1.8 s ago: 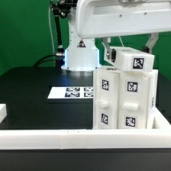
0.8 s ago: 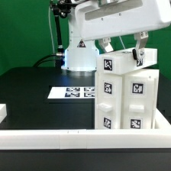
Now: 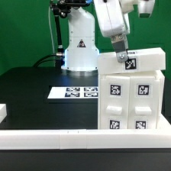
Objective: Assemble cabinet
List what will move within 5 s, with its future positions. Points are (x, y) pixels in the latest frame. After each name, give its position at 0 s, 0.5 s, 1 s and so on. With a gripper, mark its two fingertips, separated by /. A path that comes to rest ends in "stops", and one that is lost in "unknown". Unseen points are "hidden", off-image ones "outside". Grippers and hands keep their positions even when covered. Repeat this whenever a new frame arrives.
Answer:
gripper: (125, 59)/(124, 61) (129, 59)/(125, 62) (134, 46)/(141, 48) (128, 46)/(149, 45) (125, 47)/(159, 43) (123, 49)/(156, 43) (126, 50)/(151, 45) (134, 53)/(143, 51) (135, 60)/(142, 57) (131, 62)/(141, 59) (121, 62)/(145, 60)

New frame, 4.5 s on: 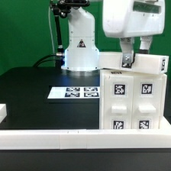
gripper: (131, 62)/(141, 59) (121, 62)/(145, 60) (117, 62)/(147, 60) (118, 62)/(143, 62) (121, 61)/(139, 62) (132, 61)/(130, 64) (133, 61)/(132, 64) (133, 49)/(149, 51) (128, 49)/(157, 47) (129, 50)/(165, 45) (129, 52)/(156, 48)

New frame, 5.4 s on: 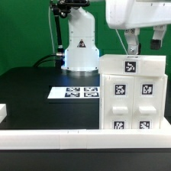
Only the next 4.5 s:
gripper: (137, 53)/(154, 49) (133, 60)/(140, 54) (129, 65)/(138, 58) (127, 63)/(140, 59) (120, 62)/(146, 60) (120, 61)/(149, 60) (123, 59)/(150, 61) (125, 59)/(142, 63) (133, 60)/(136, 64) (135, 59)/(137, 64)

